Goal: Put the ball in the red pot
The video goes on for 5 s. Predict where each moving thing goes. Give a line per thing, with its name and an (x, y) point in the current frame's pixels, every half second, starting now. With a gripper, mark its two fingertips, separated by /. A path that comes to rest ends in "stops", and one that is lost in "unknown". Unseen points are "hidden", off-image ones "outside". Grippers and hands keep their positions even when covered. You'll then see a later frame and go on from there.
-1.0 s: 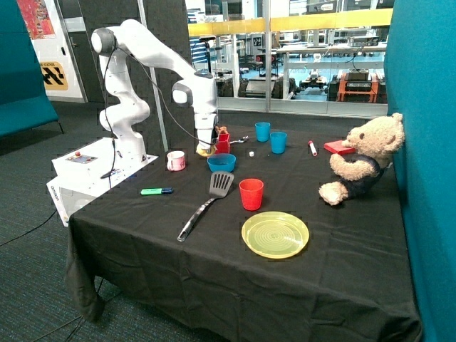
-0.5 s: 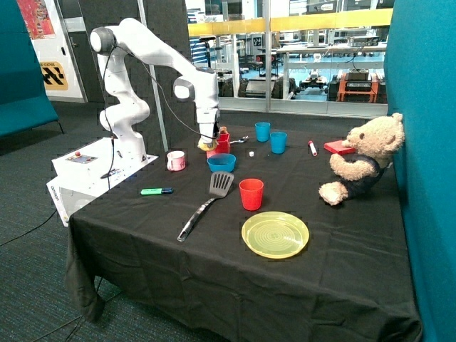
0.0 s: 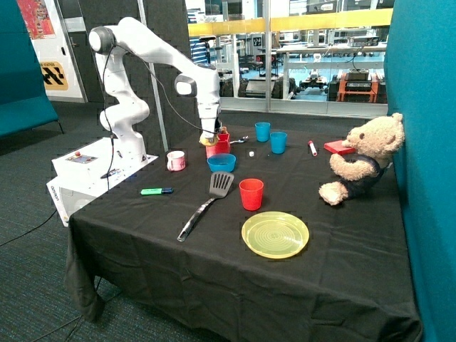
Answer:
yellow ball: (209, 139) (211, 134) (213, 130) (216, 129) (217, 130) (219, 133) (219, 135) (219, 138) (219, 140) (219, 145) (219, 147)
gripper: (212, 142)/(212, 140) (214, 137)/(214, 135) (216, 134)/(216, 132) (219, 131)/(218, 130) (221, 133)/(220, 131) (222, 136)/(221, 134) (223, 139)/(222, 138) (222, 141)/(221, 140) (222, 142)/(219, 137) (222, 140)/(219, 135) (223, 136)/(219, 131)

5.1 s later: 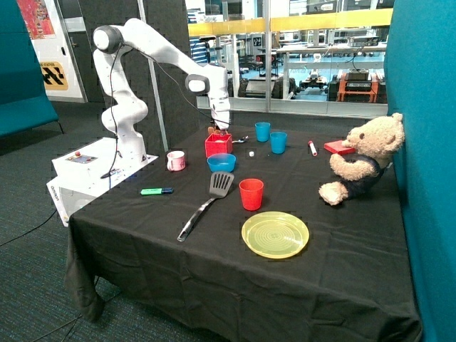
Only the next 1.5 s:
gripper: (223, 136)/(219, 130) (217, 131)/(214, 126) (207, 131)/(206, 126) (204, 134)/(204, 130)

